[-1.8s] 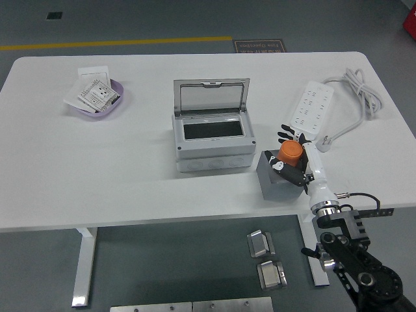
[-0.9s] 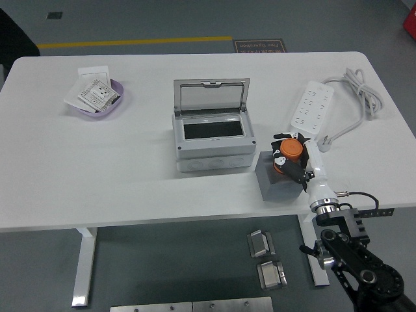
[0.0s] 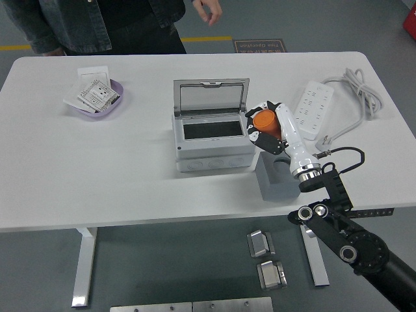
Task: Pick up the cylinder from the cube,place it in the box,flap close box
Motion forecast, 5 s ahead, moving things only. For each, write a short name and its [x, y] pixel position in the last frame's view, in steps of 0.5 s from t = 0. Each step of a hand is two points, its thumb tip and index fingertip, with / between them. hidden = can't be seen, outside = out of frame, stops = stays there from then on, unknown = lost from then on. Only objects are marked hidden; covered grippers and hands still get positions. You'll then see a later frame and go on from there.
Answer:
orange cylinder: [270, 127] [226, 111] [203, 116] [210, 117] [215, 119] [218, 124] [223, 130] [227, 134] stops
white and black robot hand: [249, 120]/[246, 115] [212, 117]/[206, 107] [190, 123]/[184, 109] [197, 124]/[191, 114] [202, 125]/[196, 118] [199, 128]/[192, 111] [193, 135]/[189, 108] [195, 118]/[196, 85] [196, 92]/[200, 59] [201, 99]/[207, 70] [197, 109]/[201, 80]
human hand on the left: [65, 56]/[58, 64] [90, 29]/[88, 33] [125, 32]/[123, 36] [119, 41]/[116, 44] [115, 45]/[112, 49] [117, 48]/[112, 51] [117, 48]/[112, 51] [117, 48]/[113, 51] [118, 44]/[114, 48] outside outside
human hand on the right: [205, 20]/[211, 25] [196, 90]/[202, 101] [200, 86]/[205, 99] [199, 87]/[204, 102] [198, 88]/[203, 104] [197, 88]/[202, 105] [197, 88]/[202, 105] stops

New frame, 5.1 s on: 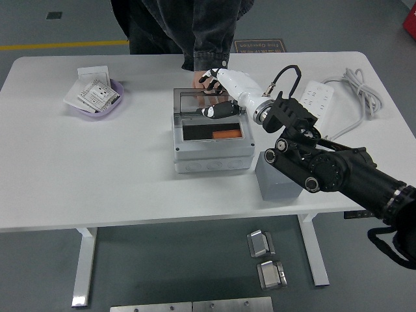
transparent hinged box lid: [211, 102] [211, 111] [212, 122] [213, 127] stops
white and black robot hand: [196, 111]/[200, 81] [195, 126]/[197, 96] [198, 142]/[200, 112] [214, 131]/[217, 101] [264, 103]/[275, 74] [328, 88]/[345, 66] [354, 85]/[369, 67] [375, 82]/[389, 68] [385, 82]/[399, 69] [389, 84]/[404, 73] [397, 84]/[411, 73]
human hand on the right: [194, 90]/[202, 107] [196, 93]/[202, 106] [194, 92]/[202, 107] [197, 85]/[203, 103] [174, 76]/[181, 82] [73, 51]/[78, 56] outside outside outside outside outside

